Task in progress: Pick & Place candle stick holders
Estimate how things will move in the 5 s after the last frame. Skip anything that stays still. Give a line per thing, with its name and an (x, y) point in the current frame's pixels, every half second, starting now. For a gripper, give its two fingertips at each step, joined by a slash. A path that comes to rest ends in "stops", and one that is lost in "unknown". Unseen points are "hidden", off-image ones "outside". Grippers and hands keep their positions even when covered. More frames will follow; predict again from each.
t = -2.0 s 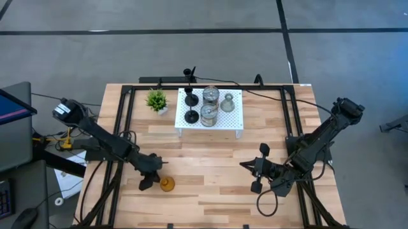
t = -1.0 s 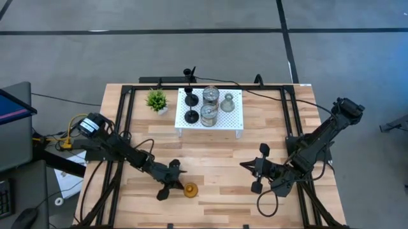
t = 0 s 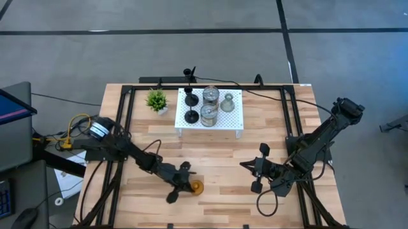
amber glass candle holder: (196, 187) (209, 177) (217, 173) stops
left gripper: (194, 191)/(194, 192) (210, 183)/(210, 184) (216, 177)/(215, 179) (201, 172)/(201, 173) (187, 166)/(187, 168) (181, 164)/(181, 165) stops
right gripper: (240, 163)/(240, 164) (239, 163)/(239, 165) (239, 163)/(239, 165) (236, 164)/(236, 165) (234, 164)/(234, 165) (230, 165)/(229, 169) (225, 166)/(224, 174) (220, 168)/(219, 180) (215, 166)/(214, 179) (212, 166)/(211, 177) (213, 167)/(212, 174)

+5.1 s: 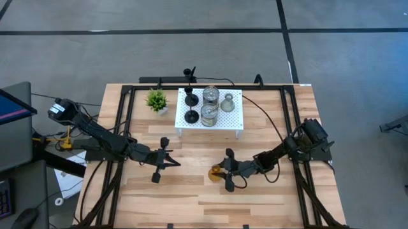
amber glass candle holder: (215, 173) (217, 174) (222, 157) (225, 134) (228, 119) (227, 118) (225, 117) (225, 117) (226, 118) stops
right gripper: (213, 167)/(212, 174) (214, 167)/(213, 174) (219, 150)/(218, 157) (221, 126)/(219, 133) (225, 111)/(222, 117) (225, 109)/(222, 115) (223, 109)/(221, 114) (223, 109)/(221, 115) (225, 109)/(222, 115) stops

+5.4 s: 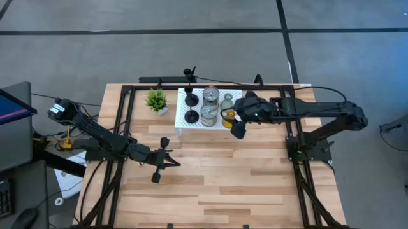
right gripper: (228, 109)/(225, 118) (232, 121)/(231, 126) (237, 132)/(237, 134) (237, 127)/(237, 128) (234, 124)/(234, 126) (232, 123)/(232, 124) (232, 121)/(232, 122) (231, 128)/(231, 129) (229, 137)/(229, 138) (244, 134)/(244, 135) (258, 129)/(258, 130)

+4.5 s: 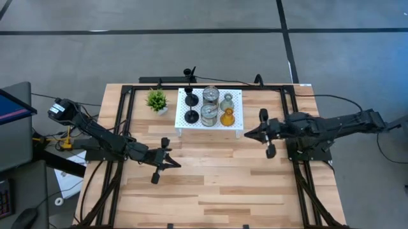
left gripper: (181, 166)/(181, 167) (181, 166)/(181, 167) (181, 166)/(181, 167) (181, 166)/(181, 167) (181, 166)/(181, 167) (181, 164)/(181, 165) (184, 151)/(184, 153) (168, 144)/(168, 145) (161, 144)/(161, 146) (162, 150)/(162, 151) (162, 154)/(162, 155)
right gripper: (244, 134)/(244, 135) (258, 129)/(258, 130) (268, 125)/(268, 126) (270, 125)/(270, 127) (266, 130)/(266, 131) (260, 138)/(260, 139) (260, 139)/(260, 141) (259, 140)/(259, 141) stops

